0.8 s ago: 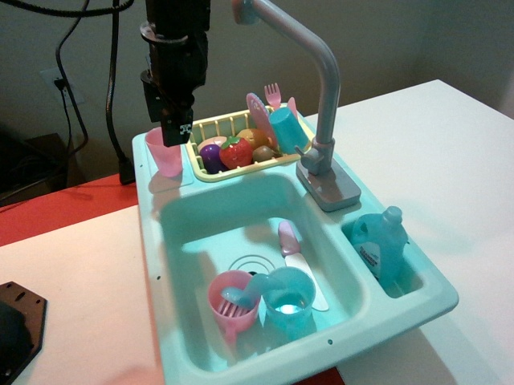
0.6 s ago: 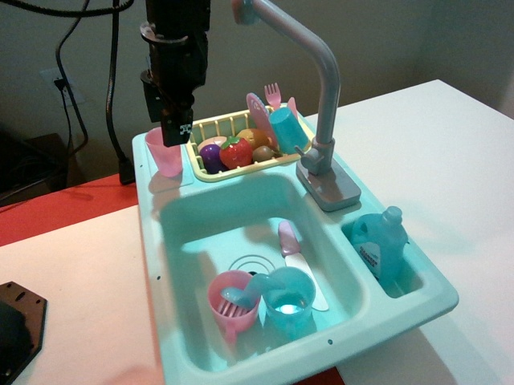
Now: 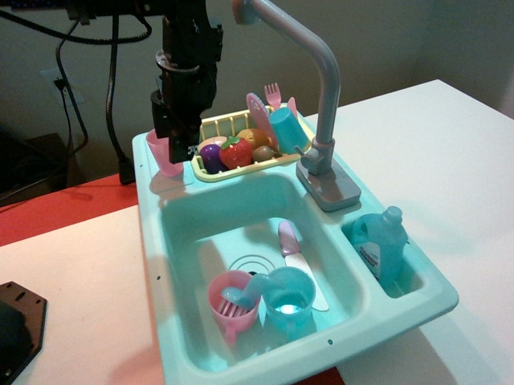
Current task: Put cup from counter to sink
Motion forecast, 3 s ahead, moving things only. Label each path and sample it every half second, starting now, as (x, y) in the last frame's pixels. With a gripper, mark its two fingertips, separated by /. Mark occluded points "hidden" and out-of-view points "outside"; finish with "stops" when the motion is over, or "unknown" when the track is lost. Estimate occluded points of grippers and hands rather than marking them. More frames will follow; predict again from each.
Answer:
pink plastic cup: (166, 152) (168, 152) (174, 148) (181, 144) (198, 168) (218, 199) (230, 220)
black robot gripper: (178, 162)/(163, 139) (179, 171)/(164, 147) (189, 167)/(173, 150) (199, 164)/(181, 153) (220, 193)/(200, 181) (243, 231)/(220, 215) (257, 255)/(233, 238)

